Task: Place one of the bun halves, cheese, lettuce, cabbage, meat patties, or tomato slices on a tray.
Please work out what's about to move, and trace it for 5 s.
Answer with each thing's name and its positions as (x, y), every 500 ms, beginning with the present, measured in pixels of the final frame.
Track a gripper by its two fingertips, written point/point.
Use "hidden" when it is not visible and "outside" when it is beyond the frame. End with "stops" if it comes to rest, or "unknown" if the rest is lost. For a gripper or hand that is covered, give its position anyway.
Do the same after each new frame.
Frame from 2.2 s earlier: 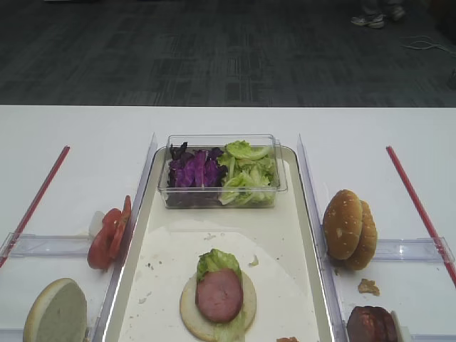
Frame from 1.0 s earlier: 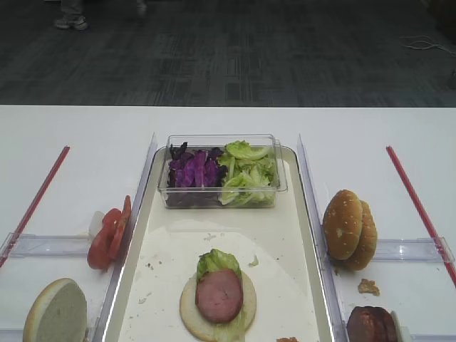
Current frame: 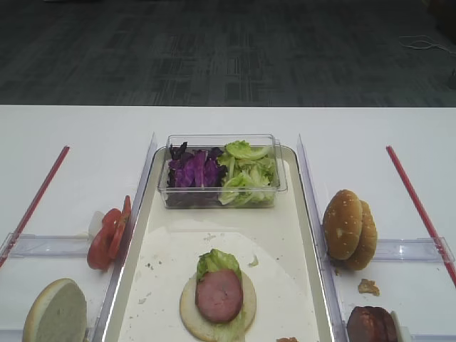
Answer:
robot's left gripper: outside outside outside outside outside outside/(9, 160) (9, 144)/(35, 143) (27, 136)/(51, 136) (39, 143)/(62, 141) (91, 145)/(114, 145) (138, 149)/(161, 148)

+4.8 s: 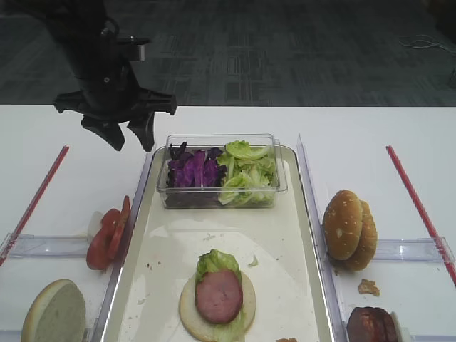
purple cabbage strip: (199, 170) (199, 170) (199, 170) (199, 170) (198, 170) (196, 170) (194, 170) (193, 166) (191, 155) (184, 151) (166, 163)
robot's left gripper: (126, 147)/(149, 148) (161, 139)/(183, 138) (196, 153)/(217, 153) (195, 164)/(214, 164) (196, 166)/(211, 166) (196, 173)/(208, 173) (198, 173)/(206, 173) (201, 173)/(203, 173) (200, 156)/(202, 156) (196, 150)/(198, 150) (175, 161)/(178, 162)

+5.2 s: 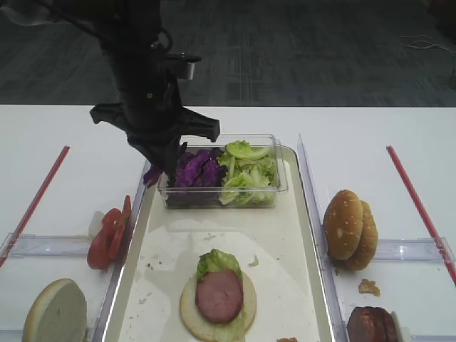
purple cabbage strip: (160, 167) (143, 196) (153, 230) (174, 245) (188, 263) (203, 282) (213, 295) (215, 299) (218, 304) (219, 304) (220, 301)
robot's left gripper: (168, 170)/(171, 170) (146, 196)/(149, 197) (163, 233)/(166, 234) (188, 247)/(191, 248) (215, 270)/(218, 272) (228, 291)/(231, 293) (226, 300)/(228, 302) (225, 303)/(228, 305) (215, 301)/(232, 314) (207, 299)/(237, 322) (216, 273)/(247, 295)

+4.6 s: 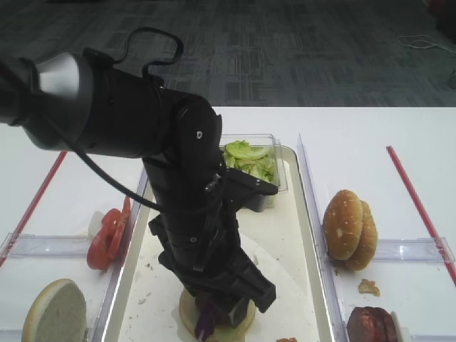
robot's left gripper: (206, 299)/(237, 322) (214, 264)/(245, 287) (214, 231)/(245, 254) (185, 206)/(215, 223) (105, 165)/(134, 171) (33, 150)/(65, 152) (23, 146)/(56, 147) outside/(24, 127) outside outside outside

